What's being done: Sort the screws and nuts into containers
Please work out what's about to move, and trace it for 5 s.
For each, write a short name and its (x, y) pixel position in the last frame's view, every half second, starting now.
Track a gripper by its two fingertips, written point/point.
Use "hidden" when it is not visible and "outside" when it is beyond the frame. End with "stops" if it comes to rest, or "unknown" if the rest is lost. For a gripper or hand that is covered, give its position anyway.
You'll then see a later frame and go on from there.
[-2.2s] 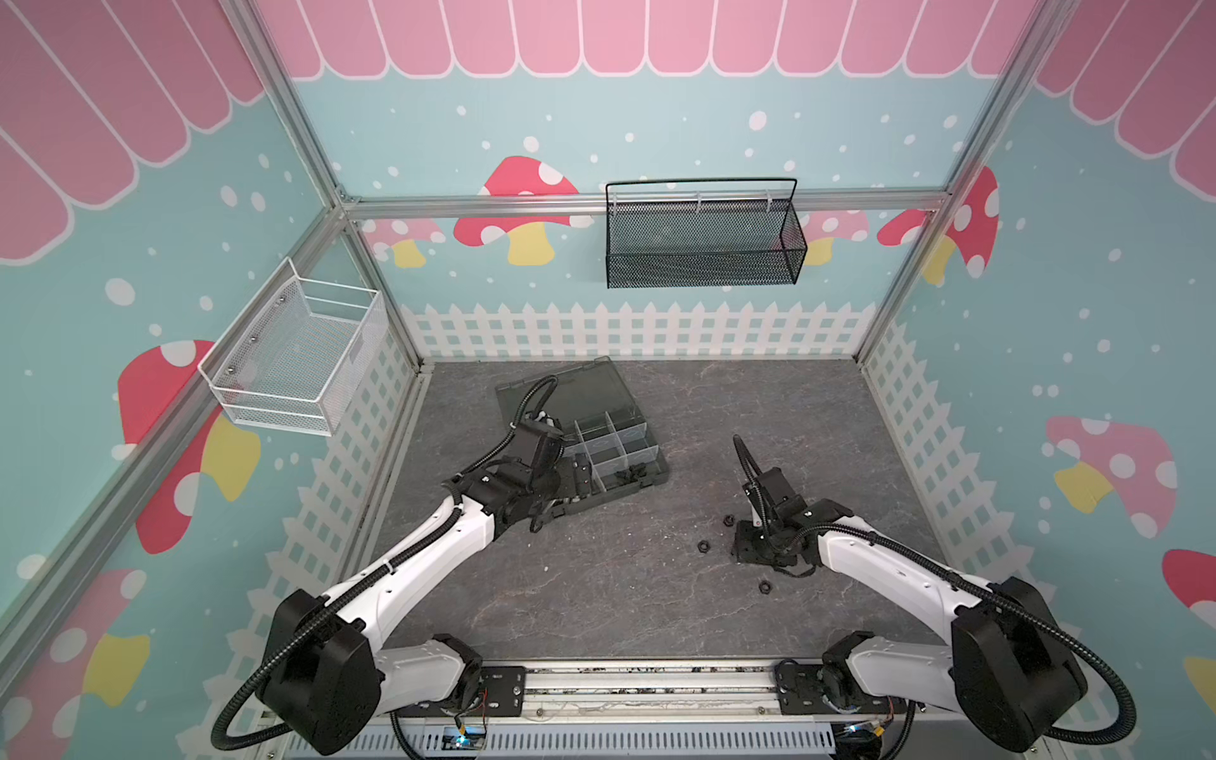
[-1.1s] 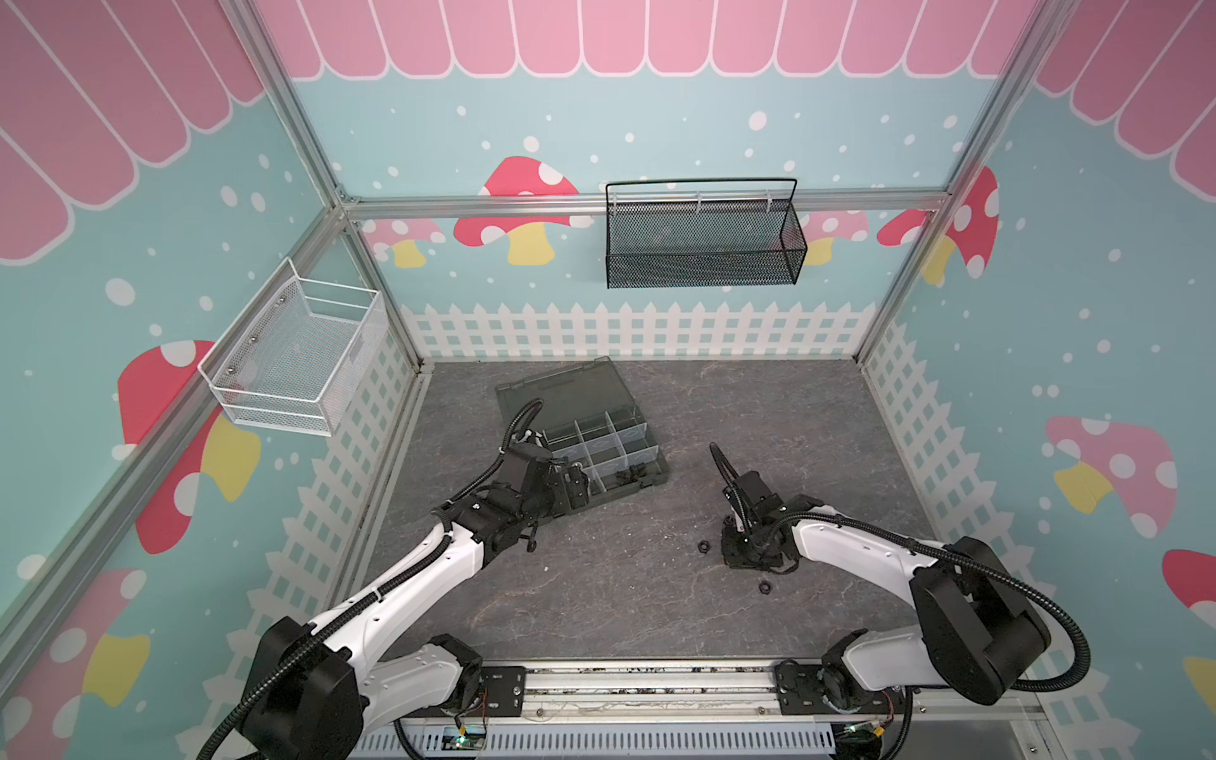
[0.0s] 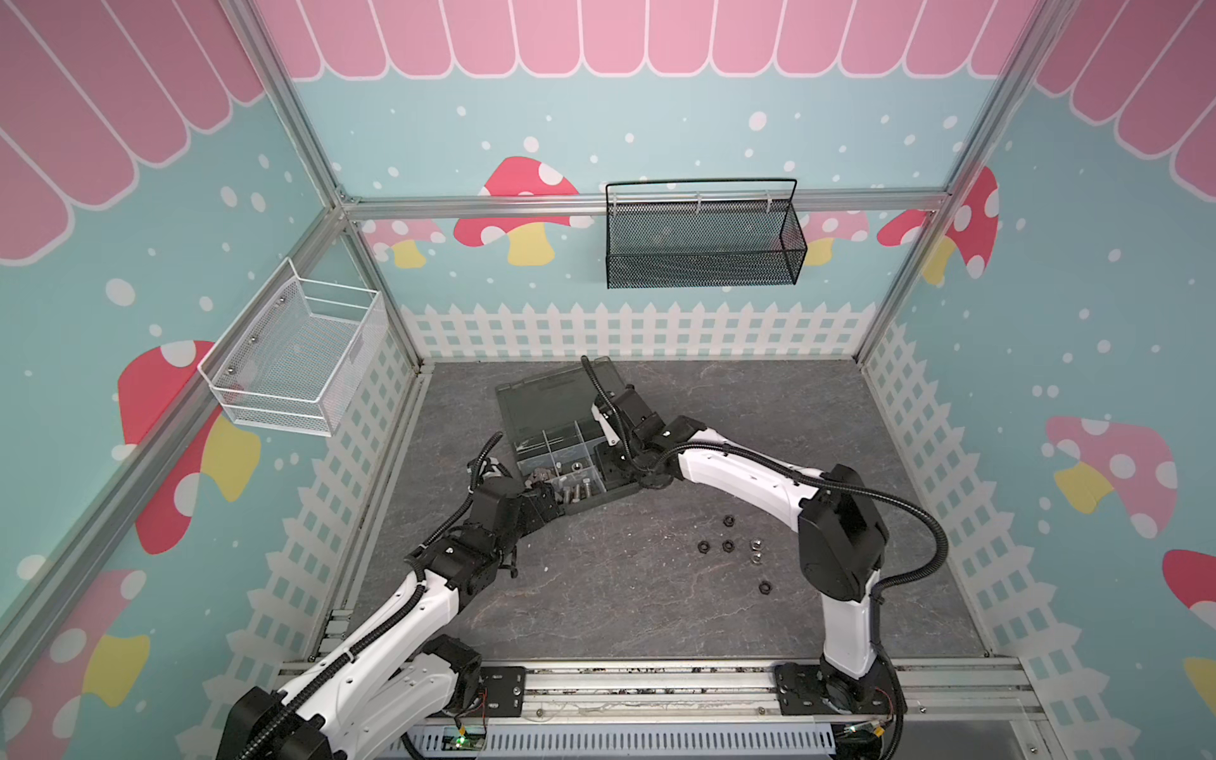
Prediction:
robot's right gripper: (599, 461)/(609, 457) (563, 453)/(573, 449) (565, 459)/(578, 452) (581, 449)/(596, 441) (673, 496)/(690, 492) (745, 526)/(765, 530) (751, 543)/(771, 548) stops

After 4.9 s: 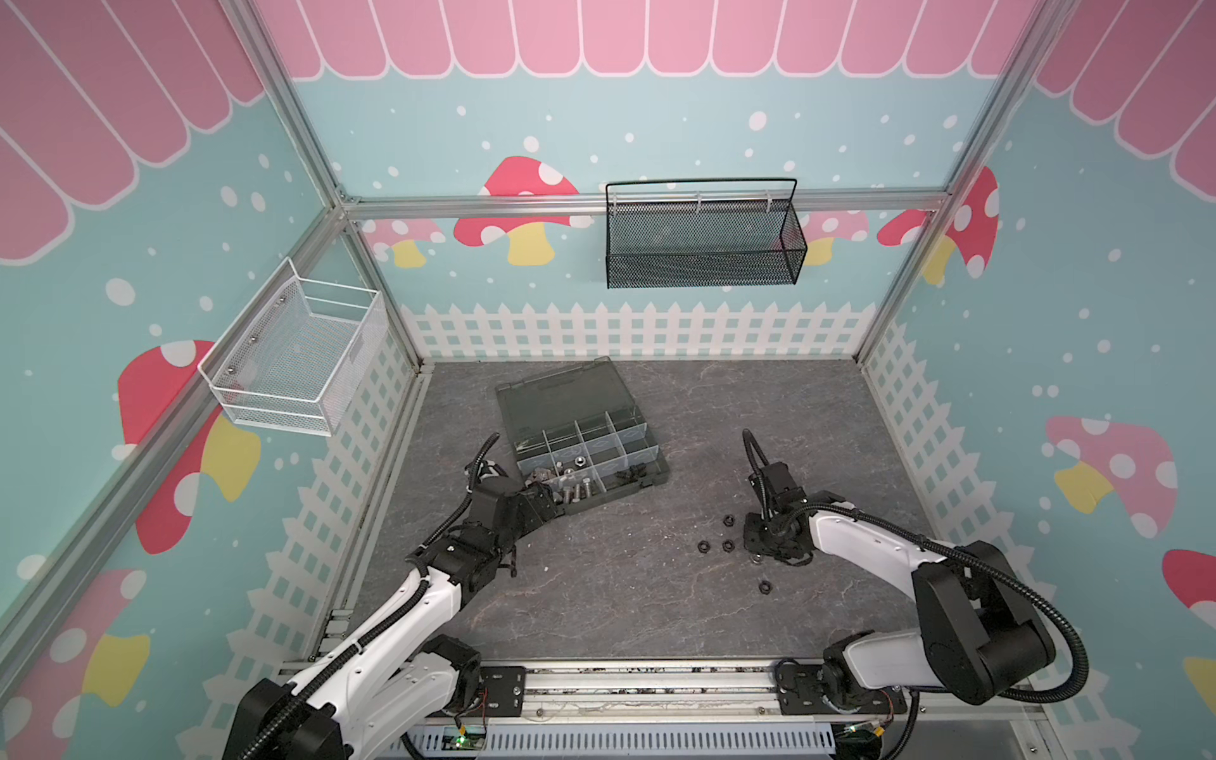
robot's right gripper: (751, 543)/(765, 546) (751, 544)/(761, 545) (741, 530)/(752, 532) (667, 458)/(677, 457) (579, 450)/(588, 446) (565, 459)/(575, 453) (564, 455)/(580, 447) (607, 460)/(624, 453) (690, 522)/(711, 517) (746, 546)/(770, 549) (751, 563)/(771, 566)

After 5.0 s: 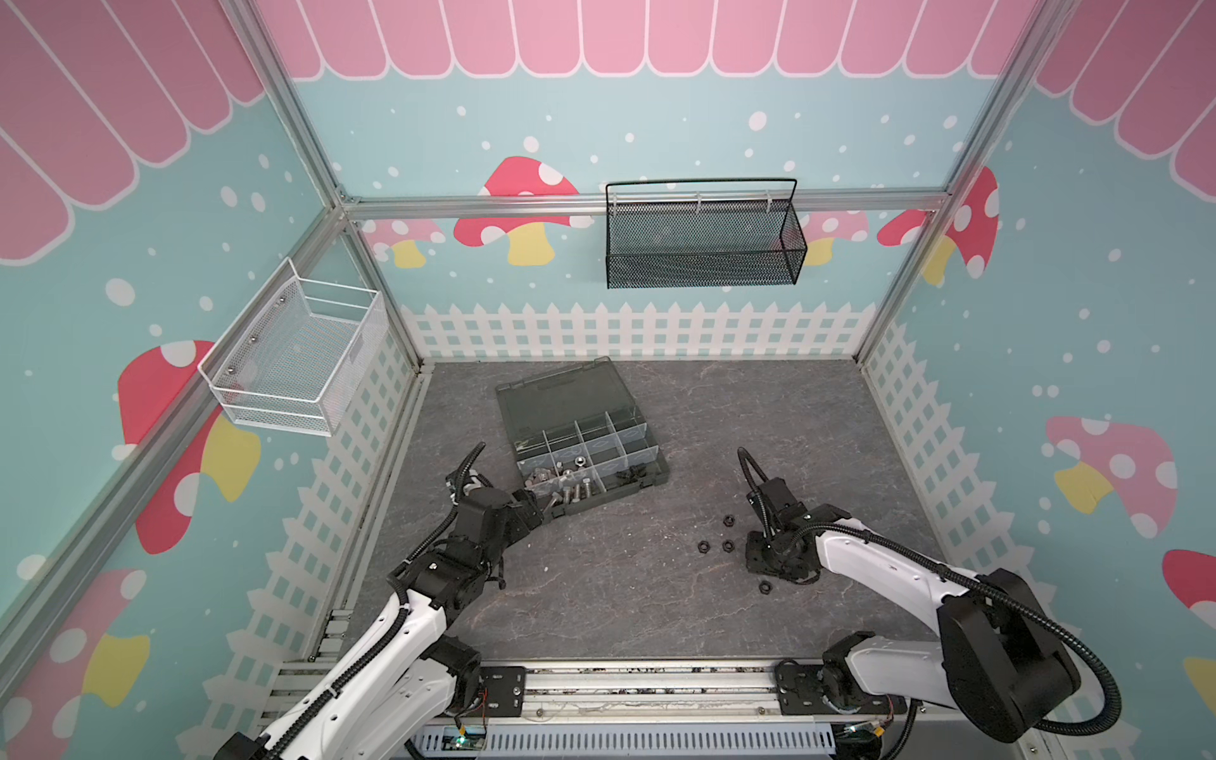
robot's left gripper: (490, 521)/(531, 495) (491, 519)/(532, 493) (490, 518)/(531, 493) (489, 518)/(530, 493) (490, 520)/(531, 494) (490, 520)/(531, 495) (490, 520)/(532, 494) (491, 520)/(532, 494) (492, 521)/(532, 495) (492, 521)/(533, 495) (517, 512)/(561, 495)
robot's right gripper: (751, 563)/(771, 566) (748, 553)/(762, 556) (745, 554)/(762, 556) (743, 554)/(756, 555) (740, 557)/(752, 558) (717, 514)/(729, 514) (637, 468)/(648, 466) (575, 449)/(585, 445) (563, 454)/(579, 447) (575, 445)/(593, 437) (649, 464)/(681, 457)

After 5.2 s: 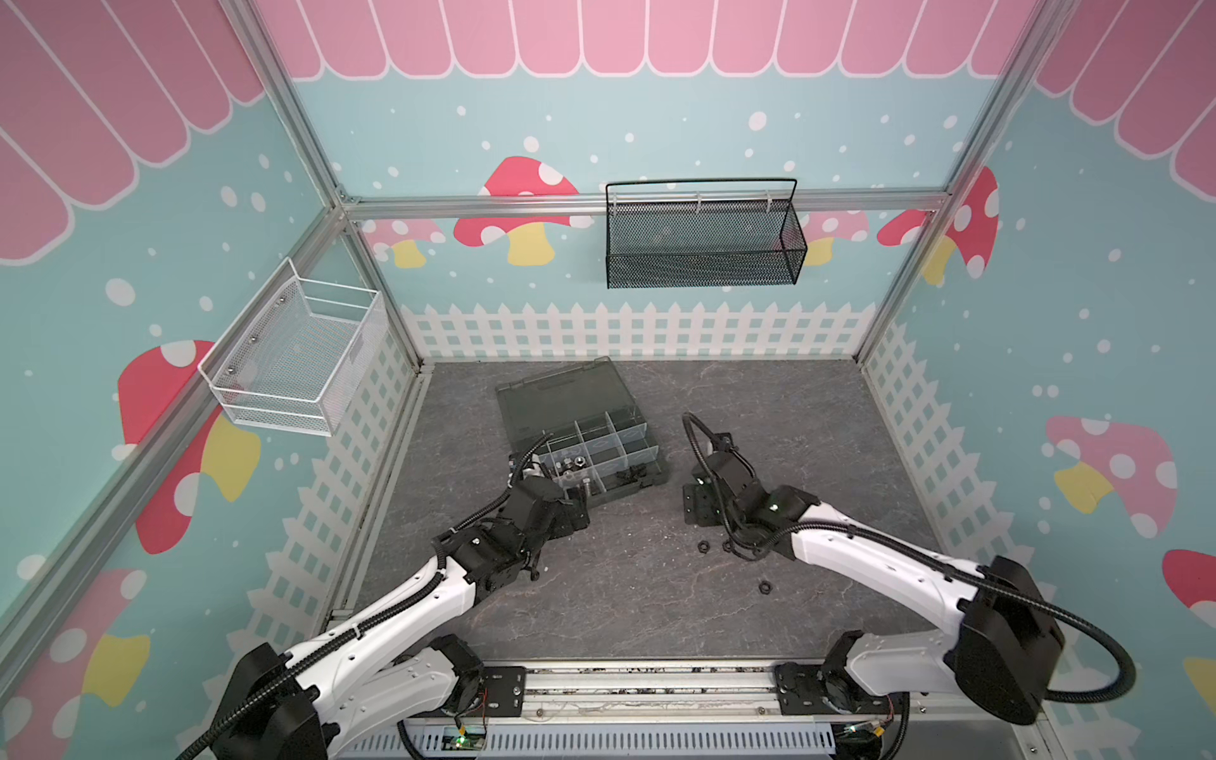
robot's left gripper: (537, 506)/(583, 495) (607, 501)/(652, 508) (670, 506)/(702, 525) (698, 536)/(720, 554) (697, 542)/(714, 556) (700, 542)/(712, 553) (698, 544)/(709, 554) (703, 545)/(709, 551) (690, 542)/(696, 547) (650, 474)/(657, 478) (613, 437)/(620, 440)
robot's right gripper: (688, 494)/(734, 490) (754, 506)/(803, 519) (775, 518)/(824, 537) (782, 523)/(831, 543) (787, 522)/(834, 544) (787, 523)/(834, 544) (787, 523)/(834, 543) (786, 522)/(834, 543) (782, 523)/(830, 542) (782, 519)/(829, 539) (774, 517)/(821, 535)

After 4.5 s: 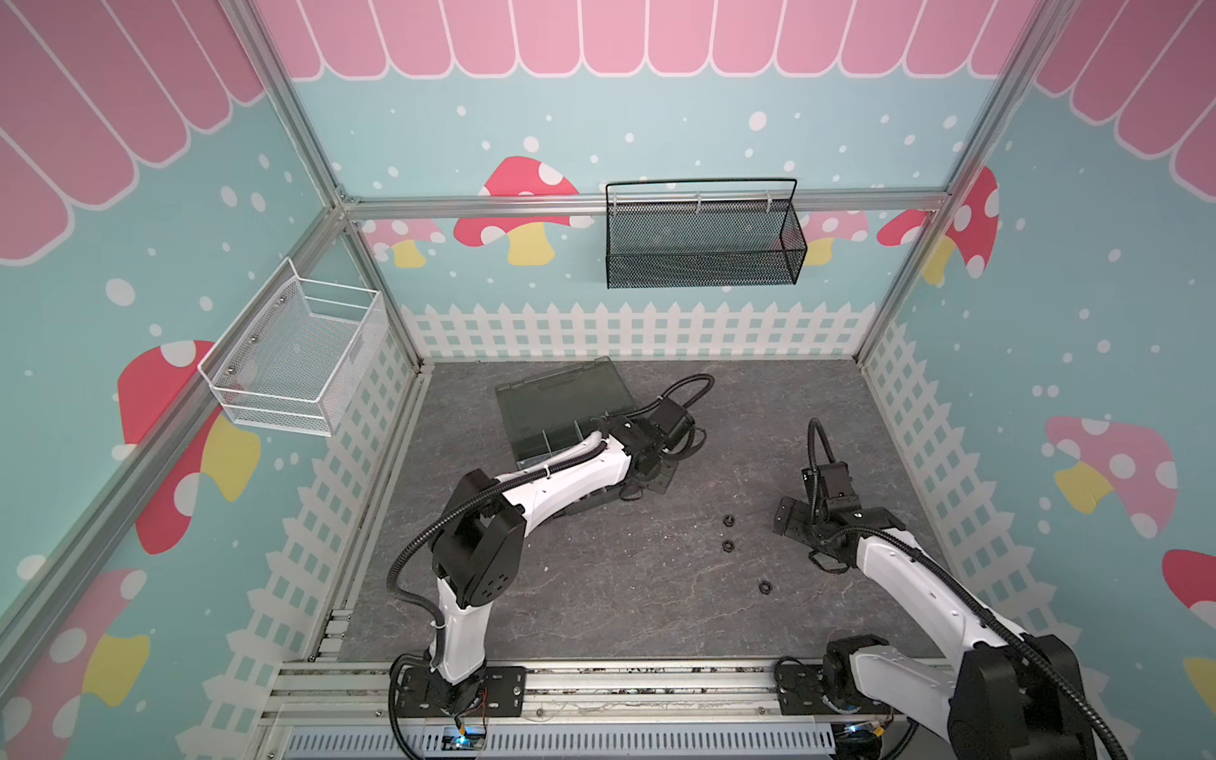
robot's left gripper: (647, 470)/(653, 473) (612, 437)/(618, 439) (604, 442)/(611, 444) (593, 443)/(614, 449) (571, 450)/(618, 459) (539, 494)/(587, 493) (526, 507)/(573, 499) stops
robot's right gripper: (781, 519)/(828, 539) (775, 517)/(822, 535) (784, 495)/(832, 512) (771, 505)/(817, 520) (726, 520)/(760, 525) (715, 517)/(737, 519) (720, 519)/(737, 521) (720, 521)/(737, 523) stops

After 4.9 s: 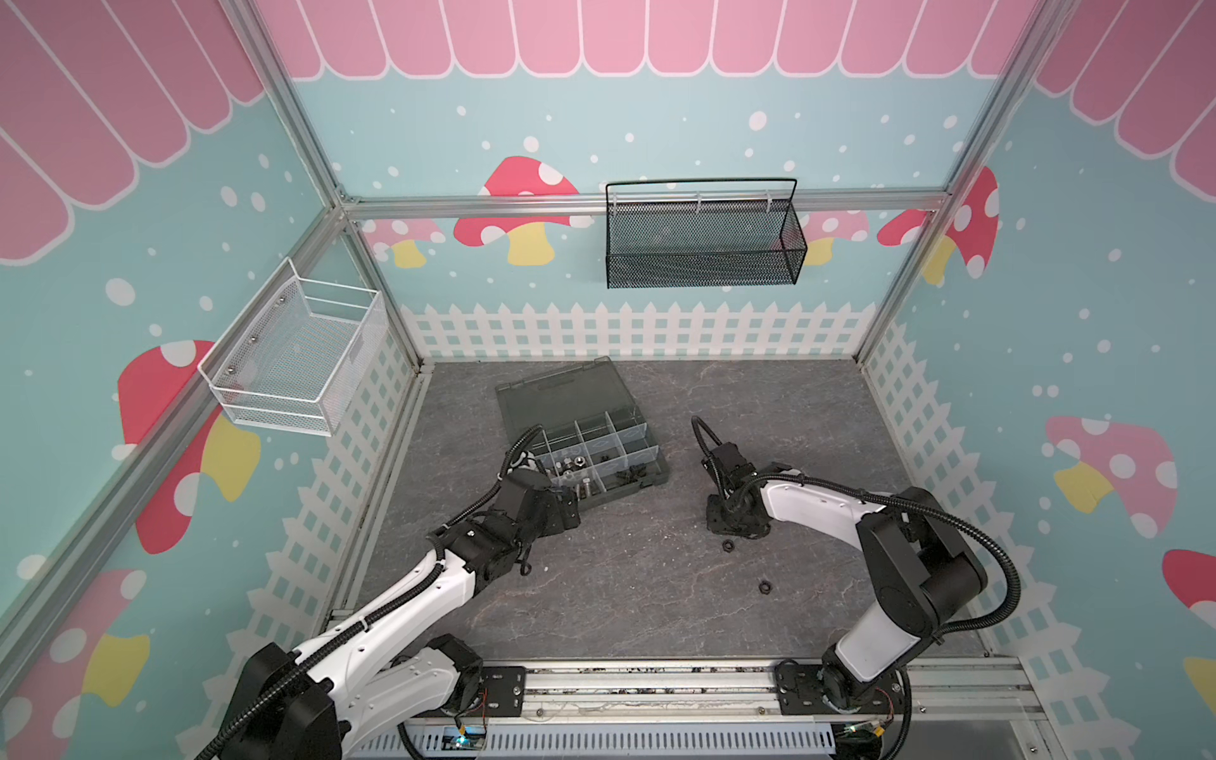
robot's right gripper: (720, 526)/(728, 527) (712, 518)/(721, 518) (643, 442)/(651, 441) (605, 438)/(612, 436) (600, 439)/(616, 434) (644, 433)/(670, 429) (704, 508)/(732, 508) (717, 542)/(742, 544) (720, 547)/(738, 548) (725, 547)/(734, 547) (722, 541)/(731, 541)

